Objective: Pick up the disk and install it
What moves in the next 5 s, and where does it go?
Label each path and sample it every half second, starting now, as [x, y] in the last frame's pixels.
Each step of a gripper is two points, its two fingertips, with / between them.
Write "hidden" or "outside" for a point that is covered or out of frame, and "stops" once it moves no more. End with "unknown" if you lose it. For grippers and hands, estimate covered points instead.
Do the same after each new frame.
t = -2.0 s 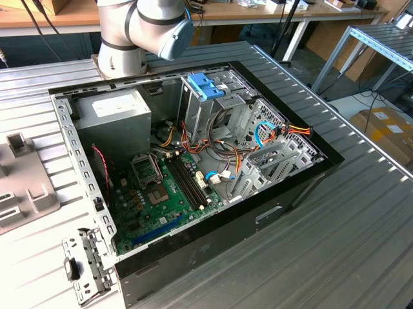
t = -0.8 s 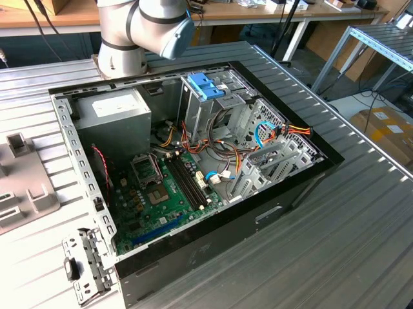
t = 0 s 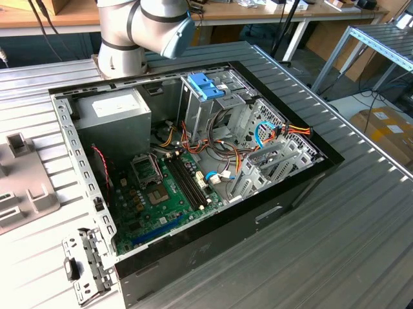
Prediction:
hard disk in blue caddy: hidden hidden hidden [2, 76] [3, 66] [5, 57] [7, 51] [9, 49] [10, 46] [25, 47] [39, 47]
gripper: outside outside outside outside outside outside outside outside outside [11, 10]/[20, 24] [25, 11]/[34, 25]

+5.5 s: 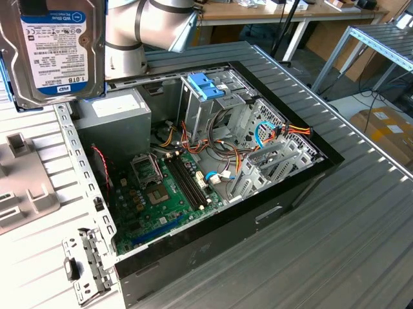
hard disk in blue caddy: [54, 47] [63, 47] [74, 47] [83, 47] [90, 47] [99, 48] [108, 49] [115, 53] [122, 58] [128, 64] [133, 69]
gripper: [36, 12]/[46, 25] [50, 12]/[60, 26] [61, 12]/[71, 26] [69, 13]/[80, 26] [80, 13]/[90, 26] [89, 13]/[100, 26] [99, 14]/[110, 26] [106, 17]/[118, 30] [114, 24]/[126, 37] [121, 31]/[134, 45] [128, 39]/[140, 53]

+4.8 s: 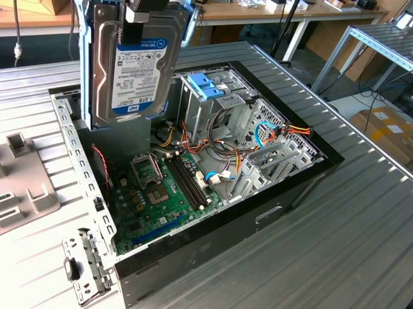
hard disk in blue caddy: [132, 68] [135, 71] [133, 68] [133, 67] [134, 68] [140, 74] [145, 79] [152, 86] [158, 92] [164, 97] [168, 100]
gripper: [126, 36]/[139, 51] [128, 40]/[140, 55] [125, 37]/[137, 53] [124, 34]/[135, 51] [126, 38]/[136, 54] [133, 45]/[143, 62] [139, 50]/[150, 68] [146, 56]/[156, 74] [153, 63]/[164, 81] [159, 68]/[171, 87] [165, 73]/[176, 92]

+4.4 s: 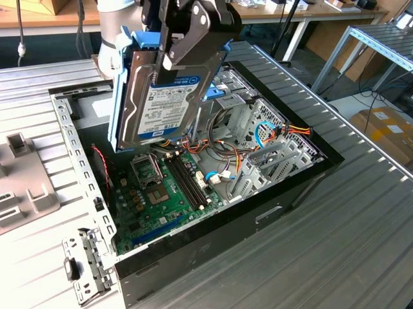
hard disk in blue caddy: [163, 96] [167, 100] [175, 106] [182, 111] [188, 116] [195, 120] [201, 125] [208, 130] [215, 136] [222, 140] [230, 145]
gripper: [158, 67]/[169, 86] [163, 72]/[175, 91] [172, 79]/[184, 98] [179, 84]/[191, 103] [186, 88]/[198, 108] [195, 94]/[207, 114] [201, 98]/[214, 118] [208, 101]/[221, 121] [219, 107]/[233, 128] [226, 111]/[240, 132] [234, 116]/[248, 137]

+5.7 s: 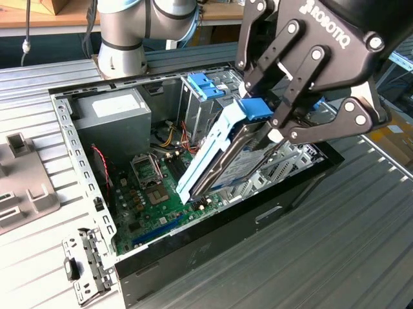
hard disk in blue caddy: [240, 152] [249, 157] [258, 162] [265, 166] [273, 171] [281, 176] [289, 182] [298, 187] [306, 192] [314, 196] [324, 204]
gripper: [246, 122]/[260, 144] [254, 127]/[269, 149] [265, 132]/[280, 154] [271, 136]/[287, 158] [279, 140]/[295, 163] [289, 146]/[305, 168] [297, 151]/[314, 174] [305, 155]/[322, 178] [312, 159]/[329, 183] [322, 165]/[340, 189] [331, 170]/[350, 195]

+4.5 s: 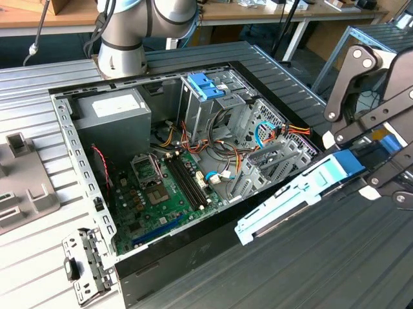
hard disk in blue caddy: [314, 196] [324, 204] [334, 212] [342, 217] [342, 213] [343, 210] [343, 206] [343, 202] [335, 184] [328, 170] [322, 159]
gripper: [322, 165]/[340, 189] [331, 170]/[350, 195] [345, 180]/[364, 205] [353, 187]/[373, 212] [363, 193]/[383, 220] [368, 195]/[388, 222] [368, 190]/[388, 216] [353, 169]/[371, 193] [342, 152]/[359, 174] [333, 140]/[349, 161] [327, 126]/[341, 145]

